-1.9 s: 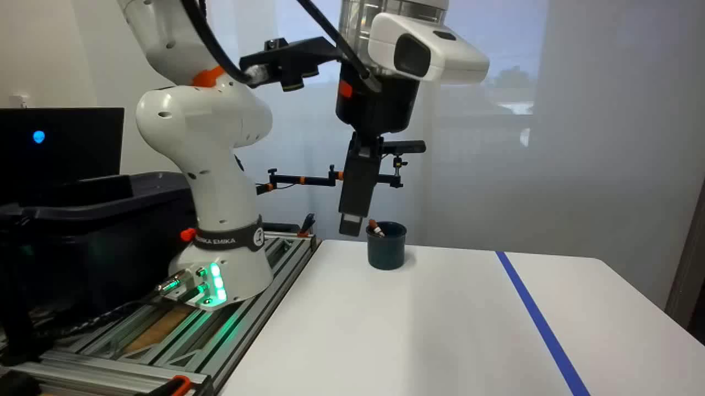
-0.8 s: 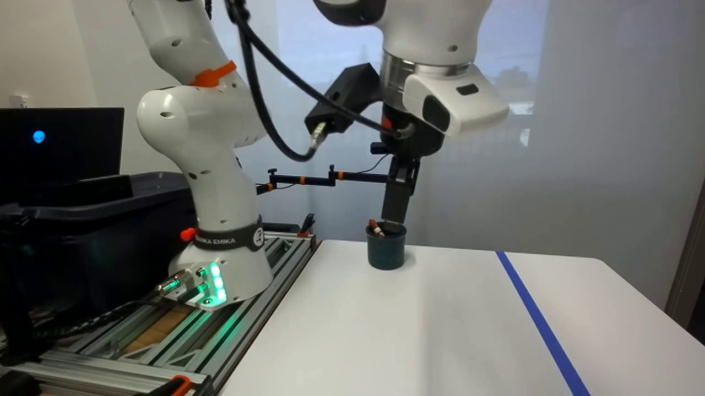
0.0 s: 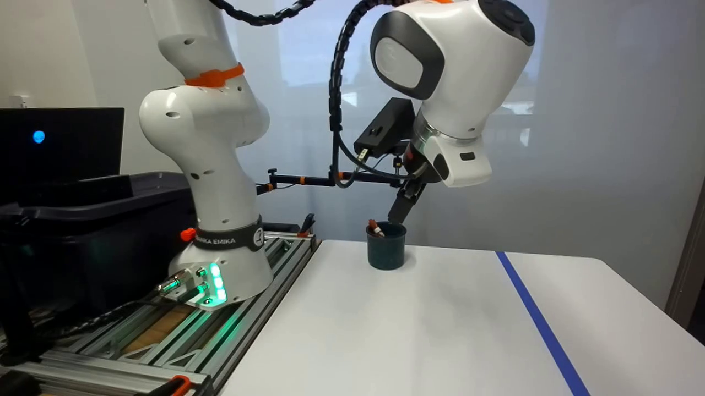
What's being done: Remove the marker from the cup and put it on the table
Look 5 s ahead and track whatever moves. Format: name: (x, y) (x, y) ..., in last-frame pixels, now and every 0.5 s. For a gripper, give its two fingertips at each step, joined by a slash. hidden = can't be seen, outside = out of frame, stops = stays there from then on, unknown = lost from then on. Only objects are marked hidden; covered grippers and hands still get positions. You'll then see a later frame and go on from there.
gripper: (393, 222)/(409, 192) (393, 222)/(409, 192) (398, 210)/(409, 183) (406, 195)/(416, 173) (406, 194)/(422, 178) (405, 193)/(426, 187) (407, 210)/(426, 207) (407, 213)/(425, 210) (399, 216)/(415, 214) (398, 234)/(409, 229) (413, 259)/(418, 248)

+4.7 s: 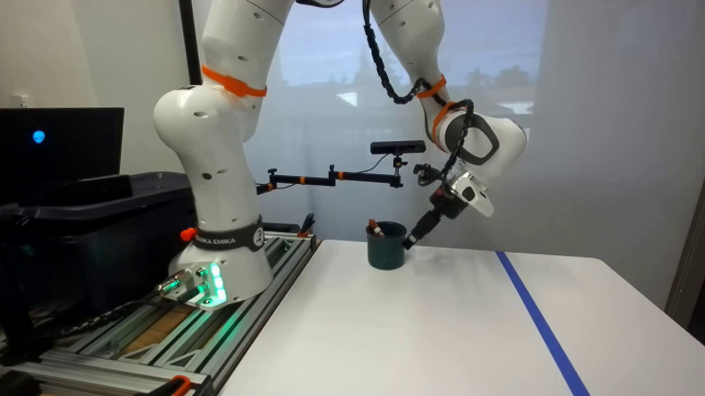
gripper: (406, 248)/(412, 240) (416, 261)/(421, 250) (414, 239)/(420, 231) (395, 209)/(403, 204) (378, 216)/(386, 212) (373, 226)/(380, 222) (378, 227)/(385, 223) (381, 230)/(389, 226) stops

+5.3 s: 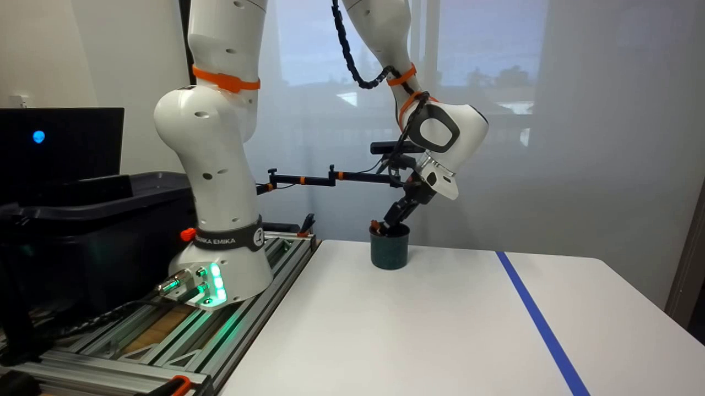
brown and white marker: (387, 241) (387, 241) (381, 238) (375, 235) (369, 232) (367, 217) (367, 202) (364, 220) (377, 256) (386, 284) (385, 290)
gripper: (382, 234)/(389, 230) (381, 235)/(389, 230) (379, 238)/(384, 235) (377, 237)/(380, 235) (364, 233)/(367, 231) (362, 217)/(366, 216) (361, 201)/(366, 202) (358, 216)/(364, 218) (370, 255)/(378, 256) (382, 275)/(390, 276) (372, 268)/(398, 275)

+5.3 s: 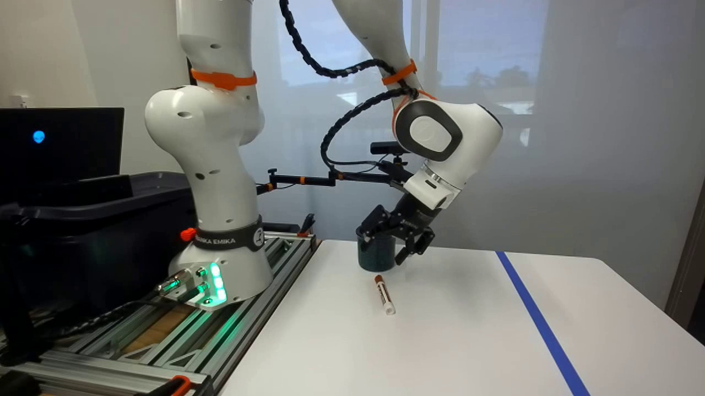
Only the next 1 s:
brown and white marker: (384, 295) (393, 294) (402, 293)
gripper: (363, 251)/(395, 262) (357, 230)/(386, 246) (358, 222)/(386, 239)

